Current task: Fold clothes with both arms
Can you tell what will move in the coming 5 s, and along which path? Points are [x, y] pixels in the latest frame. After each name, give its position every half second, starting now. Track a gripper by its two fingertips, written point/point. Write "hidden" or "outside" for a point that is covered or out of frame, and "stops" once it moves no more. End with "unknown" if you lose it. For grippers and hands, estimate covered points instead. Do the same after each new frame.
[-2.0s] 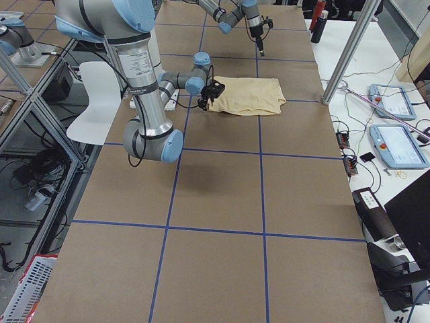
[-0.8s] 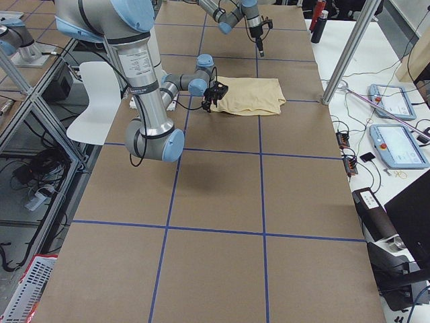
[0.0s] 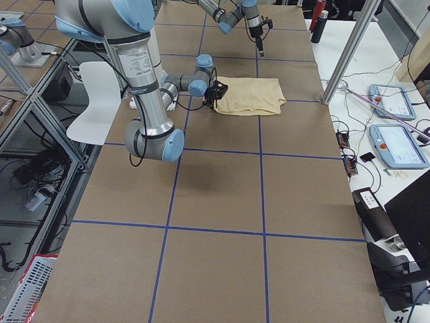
robot's right gripper: [213, 107]/[211, 109] [212, 106]/[212, 106] [212, 106]/[212, 106] [215, 100]/[209, 109] [217, 97]/[210, 108] [217, 98]/[209, 108] [216, 100]/[208, 109] stops

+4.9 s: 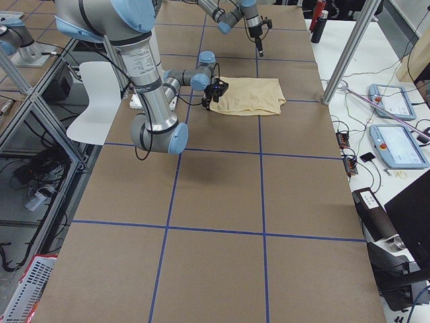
robot's left gripper: [260, 54]/[261, 58] [260, 54]/[261, 58] [259, 54]/[260, 58] [244, 58]/[246, 59] [221, 66]/[225, 66] [214, 73]/[218, 74] [212, 77]/[216, 78] [212, 79]/[216, 81] [213, 82]/[215, 83] [213, 81]/[213, 81] [209, 80]/[210, 80]
robot's right gripper: [215, 102]/[208, 110] [215, 103]/[211, 108] [215, 104]/[214, 105] [214, 102]/[214, 102] [215, 101]/[215, 102] [216, 101]/[216, 101] [216, 100]/[215, 100] [216, 100]/[215, 100] [216, 100]/[216, 100] [217, 100]/[217, 100] [213, 100]/[212, 101]

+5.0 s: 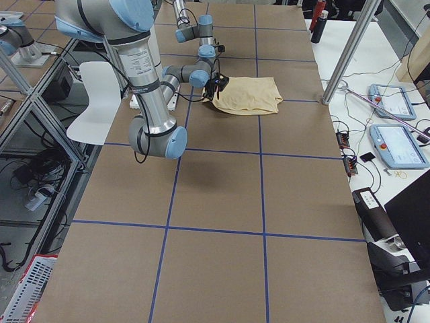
pale yellow shirt: [244, 95] [236, 94] [232, 94] [238, 94] [243, 94] [247, 94] stops
robot's left gripper: [209, 80]/[209, 80] [200, 78]/[200, 78] [198, 74]/[198, 74] [218, 69]/[218, 69] [243, 68]/[243, 68] [252, 72]/[253, 72] [253, 73]/[254, 73] [254, 75]/[254, 75] [256, 69]/[260, 72] [259, 60]/[262, 64] [261, 51]/[263, 55]
robot's right gripper: [212, 100]/[212, 101] [198, 100]/[198, 101] [202, 97]/[202, 97] [221, 91]/[220, 92] [241, 91]/[241, 92] [256, 93]/[256, 94] [261, 95]/[260, 95] [261, 96]/[261, 97] [267, 95]/[263, 103] [264, 85]/[258, 96] [245, 80]/[240, 91]

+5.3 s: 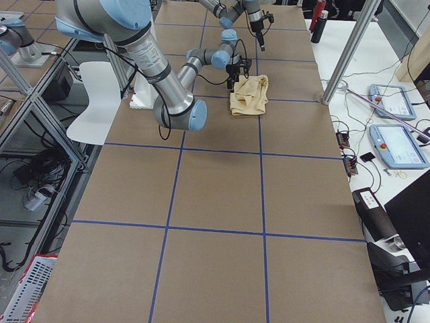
robot's right gripper: [237, 83]/[233, 92] [243, 87]/[239, 96] [248, 90]/[245, 99] [258, 92]/[255, 102] [263, 87]/[261, 97] [251, 79]/[249, 89] [247, 82]/[251, 90] [244, 85]/[250, 93] [240, 88]/[245, 94] [240, 91]/[243, 94] [245, 93]/[245, 93]

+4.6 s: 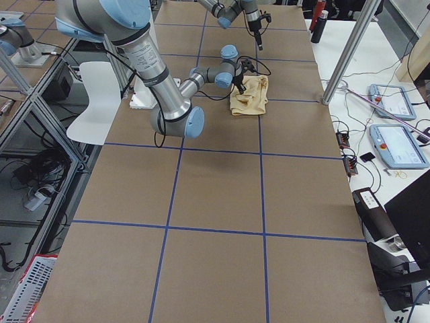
robot's left gripper: [259, 47]/[260, 51] [259, 47]/[260, 52] [259, 47]/[260, 52] [259, 47]/[260, 52] [259, 47]/[261, 52] [259, 47]/[261, 51] [261, 38]/[261, 42] [267, 23]/[266, 28] [269, 16]/[269, 22] [265, 16]/[265, 23] outside/[260, 3]
robot's right gripper: [241, 92]/[242, 94] [247, 93]/[247, 93] [259, 95]/[259, 95] [271, 97]/[271, 97] [275, 101]/[276, 103] [274, 98]/[280, 105] [278, 96]/[284, 105] [281, 110]/[287, 121] [285, 138]/[288, 152] [283, 172]/[285, 190] [265, 191]/[266, 213]

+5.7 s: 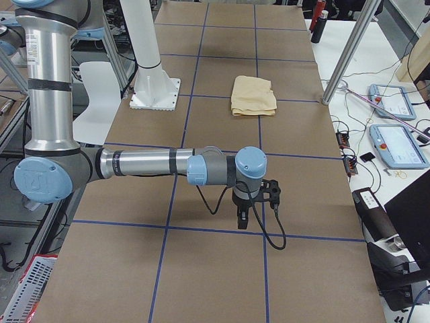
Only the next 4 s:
robot's left gripper: outside/[248, 1] outside/[240, 0] outside/[237, 1] outside/[238, 0] stops
robot's right gripper: [241, 201]/[241, 224] [236, 202]/[235, 226] [232, 207]/[229, 230] [235, 204]/[232, 228] [235, 203]/[232, 227] [234, 203]/[231, 227] [234, 203]/[231, 228] [233, 205]/[230, 229] [232, 206]/[227, 231]

